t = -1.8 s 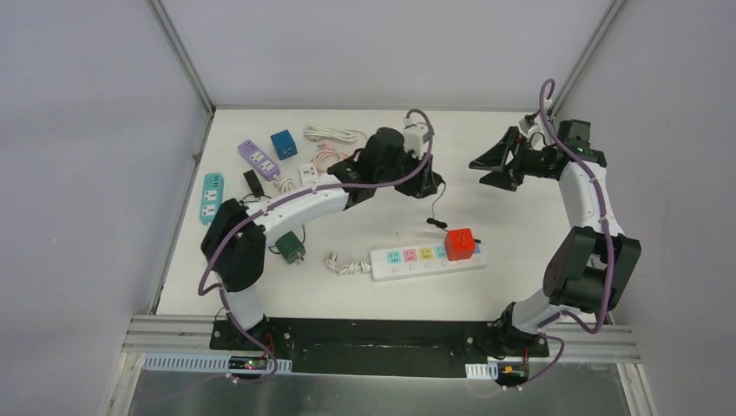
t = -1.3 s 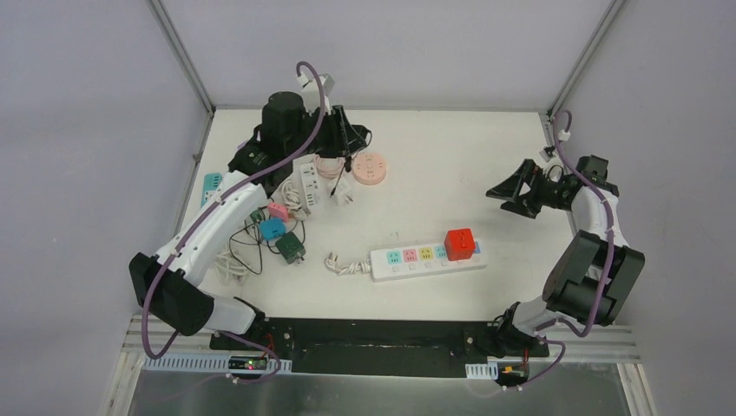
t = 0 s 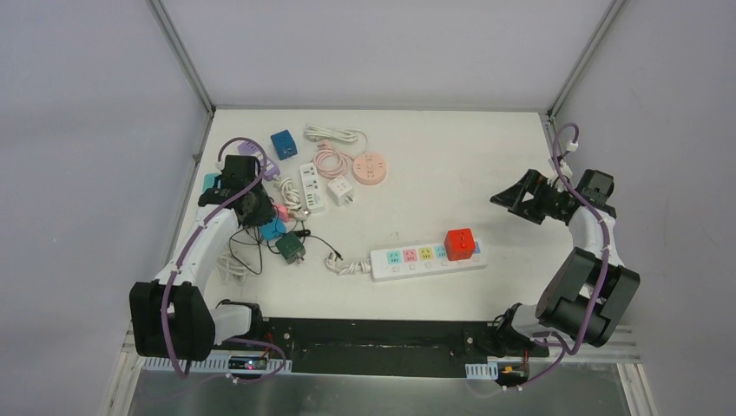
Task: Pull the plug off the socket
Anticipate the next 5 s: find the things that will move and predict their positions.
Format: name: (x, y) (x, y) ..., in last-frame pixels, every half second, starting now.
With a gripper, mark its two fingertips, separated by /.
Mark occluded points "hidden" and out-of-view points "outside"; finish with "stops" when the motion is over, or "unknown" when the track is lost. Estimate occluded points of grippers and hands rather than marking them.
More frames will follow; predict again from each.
robot's left gripper: (261, 219)/(271, 214) (248, 219)/(260, 213) (232, 209)/(262, 195) (250, 191)/(278, 176) (293, 193)/(315, 181) (343, 213)/(369, 218) (351, 218)/(377, 229) (351, 220)/(376, 232) (364, 228)/(385, 247) (393, 243)/(403, 274) (399, 246)/(406, 276)
robot's right gripper: (492, 198)/(509, 207) (492, 199)/(508, 209) (491, 200)/(508, 210) (492, 204)/(511, 208) (477, 218)/(497, 211) (463, 251)/(472, 222) (465, 260)/(458, 227) (461, 259)/(451, 229) (458, 255)/(451, 236) stops

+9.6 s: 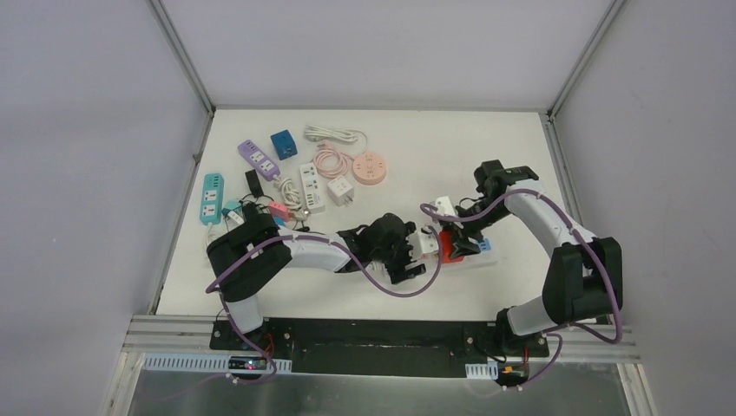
red cube plug: (452, 247) (459, 237) (458, 228) (456, 223) (455, 224) (456, 227) (457, 228) (457, 228) (457, 229) (447, 230) (415, 224)
robot's left gripper: (404, 245)/(411, 270) (398, 240)/(412, 268) (391, 219)/(412, 246) (384, 202)/(411, 219) (409, 198)/(434, 213) (433, 207)/(458, 227) (439, 208)/(462, 226) (444, 217)/(462, 232) (446, 220)/(462, 234) (440, 225)/(455, 238) (404, 218)/(421, 229)
robot's right gripper: (449, 256)/(443, 237) (453, 241)/(456, 226) (455, 224)/(462, 222) (451, 214)/(454, 220) (450, 214)/(452, 222) (450, 214)/(451, 224) stops

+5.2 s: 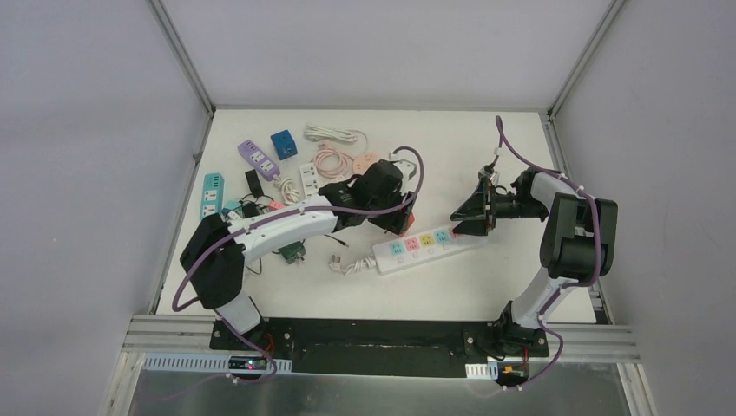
red cube plug: (400, 221) (361, 218) (342, 220) (327, 223) (321, 224) stops
white power strip with coloured sockets: (429, 247) (429, 247) (429, 247) (429, 247) (429, 247) (429, 247) (429, 247) (429, 247) (429, 247) (430, 248) (466, 230)
robot's left gripper: (389, 215)/(407, 224) (351, 212)/(370, 217) (323, 215)/(343, 218) (314, 220)/(334, 222) (310, 221)/(330, 222) (306, 214)/(338, 217) (292, 192)/(327, 193) (279, 197)/(314, 196) stops
robot's right gripper: (451, 217)/(454, 230) (452, 218)/(454, 230) (452, 218)/(454, 230) (452, 218)/(455, 230) (452, 218)/(455, 230) (456, 224)/(462, 228) (458, 227)/(460, 198) (429, 259)/(417, 230) (421, 261)/(412, 232) (422, 261)/(414, 239) (440, 249)/(440, 225)

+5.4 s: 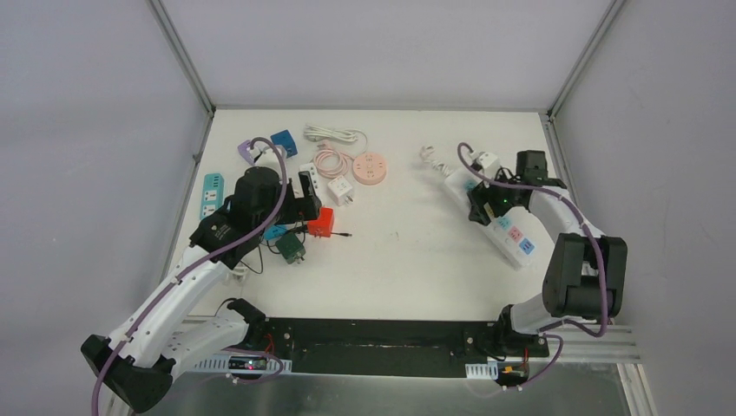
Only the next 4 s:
white power strip with coloured sockets: (492, 217) (519, 205) (531, 200) stops
robot's left gripper: (286, 202)/(320, 200) (288, 201)/(322, 200) (289, 202)/(323, 200) (291, 194)/(324, 194) (275, 156)/(313, 156) (257, 129)/(299, 127) (264, 140)/(305, 141) (264, 143)/(304, 144) (265, 147)/(305, 148)
robot's right gripper: (471, 216)/(488, 201) (507, 189)/(532, 187) (522, 184)/(548, 185) (523, 173)/(553, 177) (532, 134)/(567, 137) (541, 112)/(580, 114) (541, 113)/(580, 120) stops

